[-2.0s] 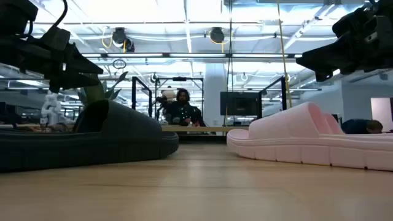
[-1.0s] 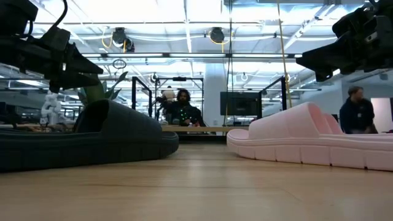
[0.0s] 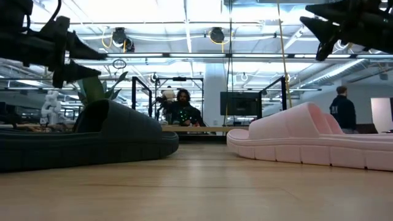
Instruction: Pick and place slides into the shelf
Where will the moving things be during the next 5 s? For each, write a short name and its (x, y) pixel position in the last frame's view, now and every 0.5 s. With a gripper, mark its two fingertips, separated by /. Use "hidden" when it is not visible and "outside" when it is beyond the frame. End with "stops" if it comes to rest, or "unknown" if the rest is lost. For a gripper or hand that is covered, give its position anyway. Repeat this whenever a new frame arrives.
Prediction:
robot's left gripper: (101, 71)/(105, 56) (101, 18)/outside outside (100, 16)/outside (100, 16)/outside (100, 17)/(105, 1) stops
robot's right gripper: (306, 11)/(301, 19) outside outside (363, 10)/(352, 23) outside (353, 87)/(337, 86) (335, 116)/(323, 111) (325, 122)/(315, 116) (321, 120)/(311, 114) (316, 127)/(308, 119) (302, 122)/(301, 121)

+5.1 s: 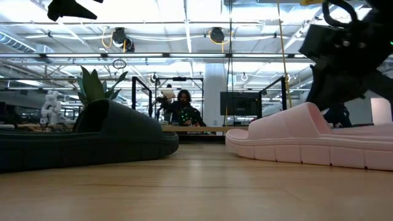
pink slide sandal: (316, 131) (297, 41) (260, 67) (233, 89) (247, 94) (259, 107) (256, 110) (260, 113) (261, 115) stops
robot's right gripper: (299, 117)/(298, 117) (267, 37)/(266, 37) (227, 45)/(227, 45) (235, 89)/(235, 89) (249, 84)/(249, 84) (256, 100)/(256, 100) (254, 101)/(254, 101) (259, 107)/(259, 107) (258, 107)/(258, 107) (256, 106)/(256, 106) (263, 113)/(263, 113)

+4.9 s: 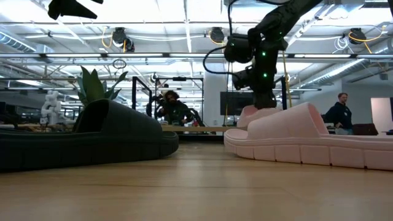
pink slide sandal: (308, 140) (308, 140) (308, 140) (308, 140) (308, 140) (308, 140) (307, 139) (304, 119) (232, 46) (224, 68) (228, 88)
robot's right gripper: (260, 110)/(260, 110) (264, 114)/(264, 112) (261, 106)/(261, 101) (255, 90)/(255, 85) (284, 45)/(271, 48) (329, 103)/(306, 101) (303, 129)/(286, 123) (264, 112)/(263, 112) (221, 52)/(221, 52) (227, 73)/(227, 73) (230, 90)/(230, 90)

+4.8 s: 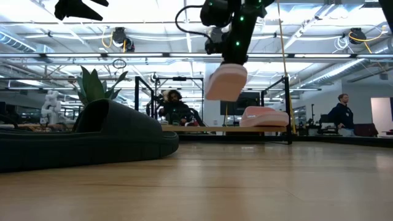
pink slide sandal: (226, 82) (232, 98) (233, 104) (233, 107) (233, 107) (232, 107) (232, 108) (235, 113) stops
robot's right gripper: (229, 84)/(229, 84) (234, 99)/(234, 99) (231, 102)/(231, 102) (234, 105)/(234, 105) (232, 106)/(232, 106) (232, 105)/(232, 105) (232, 106)/(232, 106) (237, 113)/(237, 113) stops

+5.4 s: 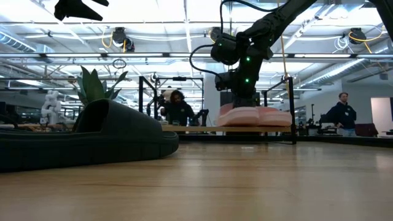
robot's left gripper: (104, 20)/(110, 6) (104, 20)/(110, 6) (104, 20)/(110, 6) (104, 20)/(110, 6) (104, 20)/(110, 6) (104, 20)/(110, 6) (104, 20)/(110, 6) (104, 20)/(110, 7) (105, 19)/(109, 6) (66, 61)/(41, 50) (68, 84)/(31, 86)
robot's right gripper: (236, 115)/(237, 112) (237, 116)/(237, 111) (238, 115)/(238, 109) (236, 112)/(237, 106) (235, 111)/(235, 105) (237, 112)/(238, 106) (237, 113)/(237, 106) (236, 111)/(236, 102) (228, 78)/(228, 69) outside outside

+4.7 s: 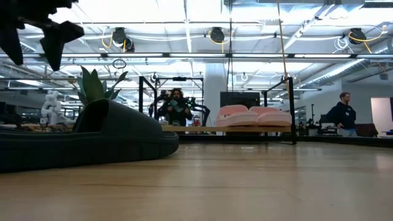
black slide sandal: (85, 135) (85, 135) (85, 135) (85, 134) (89, 92) (121, 38) (172, 38) (184, 79) (176, 93) (169, 107) (163, 116)
robot's left gripper: (56, 71)/(21, 65) (81, 84)/(46, 88) (100, 98)/(69, 110) (120, 111)/(99, 131) (106, 108)/(105, 109) (151, 4)/(151, 4) (183, 39)/(183, 39) (178, 81)/(178, 81) (175, 97)/(175, 97) (170, 107)/(170, 107) (164, 110)/(164, 110)

